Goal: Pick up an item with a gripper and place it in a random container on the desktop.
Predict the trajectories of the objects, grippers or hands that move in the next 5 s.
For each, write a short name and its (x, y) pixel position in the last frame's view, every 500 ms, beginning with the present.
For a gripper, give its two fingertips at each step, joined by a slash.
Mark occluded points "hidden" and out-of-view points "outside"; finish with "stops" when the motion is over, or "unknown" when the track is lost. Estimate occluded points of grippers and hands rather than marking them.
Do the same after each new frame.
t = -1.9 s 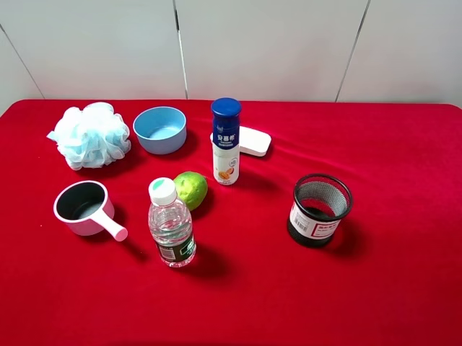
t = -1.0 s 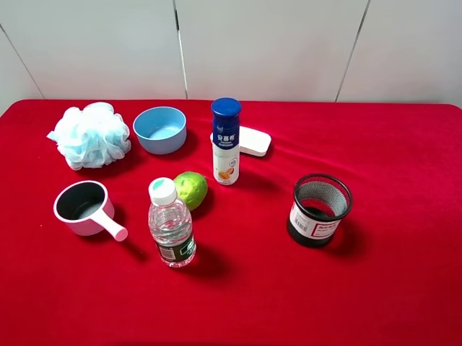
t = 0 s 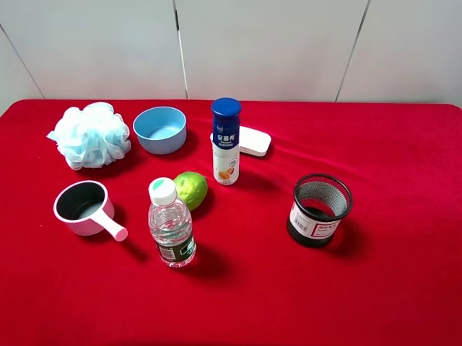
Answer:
black robot gripper: outside outside (6, 41)/(45, 57) (79, 37)/(132, 52) (148, 61)/(200, 80) (183, 94)/(229, 116) (201, 113)/(244, 139) (204, 121)/(245, 148) (210, 127)/(237, 145) (212, 129)/(234, 143) (212, 128)/(234, 143)

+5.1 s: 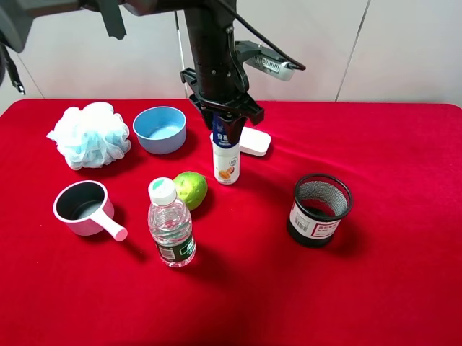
blue and white yogurt bottle: (226, 141) (233, 120) (239, 101) (217, 60) (180, 50) (153, 56) (135, 62) (136, 77) (147, 90) (158, 103) (161, 103)
black robot gripper: (212, 128)/(234, 143) (218, 107)/(241, 121) (222, 90)/(246, 102) (196, 46)/(224, 59) (156, 35)/(186, 47) (130, 42)/(160, 53) (112, 50)/(142, 59) (114, 65)/(142, 75) (127, 79)/(153, 88) (141, 93)/(165, 101) (141, 94)/(169, 101)

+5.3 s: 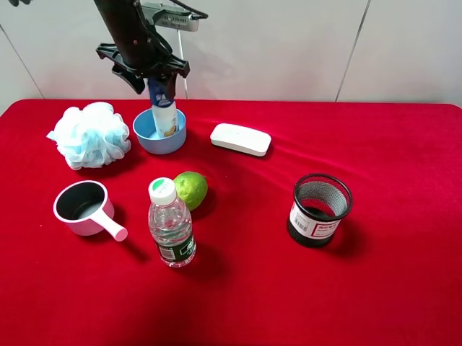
black robot gripper: (140, 93)/(171, 99) (136, 92)/(175, 101) (126, 83)/(172, 94) (110, 65)/(164, 79) (84, 31)/(147, 46) (64, 4)/(133, 20) outside outside outside outside outside

